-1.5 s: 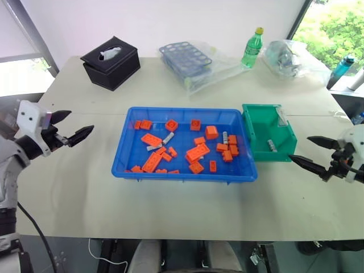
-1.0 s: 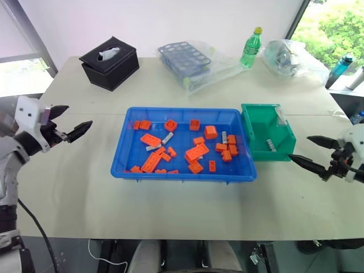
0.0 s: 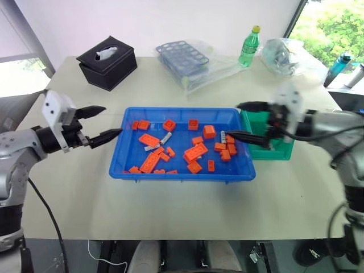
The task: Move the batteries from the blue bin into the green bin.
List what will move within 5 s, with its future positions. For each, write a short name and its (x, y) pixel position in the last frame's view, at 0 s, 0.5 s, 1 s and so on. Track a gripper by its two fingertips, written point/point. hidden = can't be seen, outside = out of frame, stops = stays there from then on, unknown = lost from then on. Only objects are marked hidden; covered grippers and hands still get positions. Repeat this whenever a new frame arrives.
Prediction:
grey battery: (154, 147) (151, 146) (148, 146) (148, 146) (148, 148) (147, 148) (147, 148) (150, 139) (155, 125) hidden hidden
left gripper: (106, 108)/(122, 130) (108, 114)/(122, 138) (109, 120)/(121, 146) (108, 117)/(121, 143) (109, 115)/(122, 140) (110, 115)/(123, 140) (112, 117)/(125, 144) (112, 114)/(125, 139) (116, 110)/(127, 133) (125, 118)/(133, 143) (130, 122)/(136, 149)
right gripper: (225, 133)/(236, 106) (181, 139)/(192, 117) (138, 145)/(148, 127) (142, 142)/(149, 128) (134, 141)/(142, 126) (132, 150)/(141, 134) (139, 154)/(145, 144) (145, 143)/(149, 136) (169, 126)/(175, 119) (217, 120)/(229, 112) (235, 96)/(254, 89)

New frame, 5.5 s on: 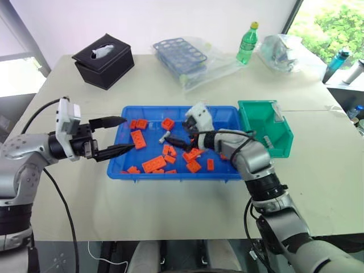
grey battery: (164, 137) (164, 137) (164, 137) (164, 137) (169, 126) (242, 111) (257, 124) (258, 129) stops
grey battery: (197, 152) (196, 151) (197, 151) (198, 151) (199, 150) (199, 150) (198, 150) (200, 150) (211, 144) (235, 128) (260, 112)
left gripper: (127, 119)/(135, 145) (126, 119)/(135, 144) (125, 117)/(134, 143) (125, 117)/(134, 143) (127, 117)/(136, 142) (136, 118)/(143, 144) (140, 117)/(146, 145) (140, 118)/(146, 145) (140, 118)/(147, 144) (141, 116)/(148, 143) (142, 114)/(149, 141)
right gripper: (164, 138)/(183, 123) (155, 144)/(169, 130) (157, 145)/(166, 131) (157, 144)/(165, 132) (162, 133)/(171, 122) (232, 114)/(247, 110) (253, 103)/(274, 102) (218, 131)/(236, 123) (206, 141)/(223, 132) (231, 126)/(243, 120) (255, 111)/(263, 108)

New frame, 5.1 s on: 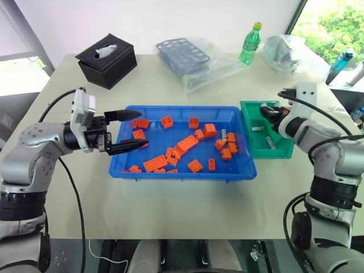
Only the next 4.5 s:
grey battery: (265, 109) (264, 130) (267, 135) hidden hidden hidden hidden hidden hidden (267, 135)
grey battery: (224, 135) (224, 136) (226, 136) hidden hidden (227, 136) (226, 137) (221, 132) (232, 120) (264, 105)
left gripper: (142, 114)/(149, 141) (142, 114)/(149, 141) (142, 115)/(150, 142) (143, 115)/(151, 142) (145, 115)/(152, 141) (147, 113)/(154, 139) (148, 115)/(156, 141) (147, 116)/(155, 142) (145, 112)/(153, 138) (142, 109)/(150, 134)
right gripper: (260, 108)/(267, 106) (236, 120)/(251, 116) (213, 133)/(222, 124) (207, 135)/(212, 123) (208, 131)/(213, 123) (215, 130)/(227, 129) (214, 134)/(226, 131) (212, 131)/(222, 128) (228, 124)/(235, 119) (260, 111)/(266, 105)

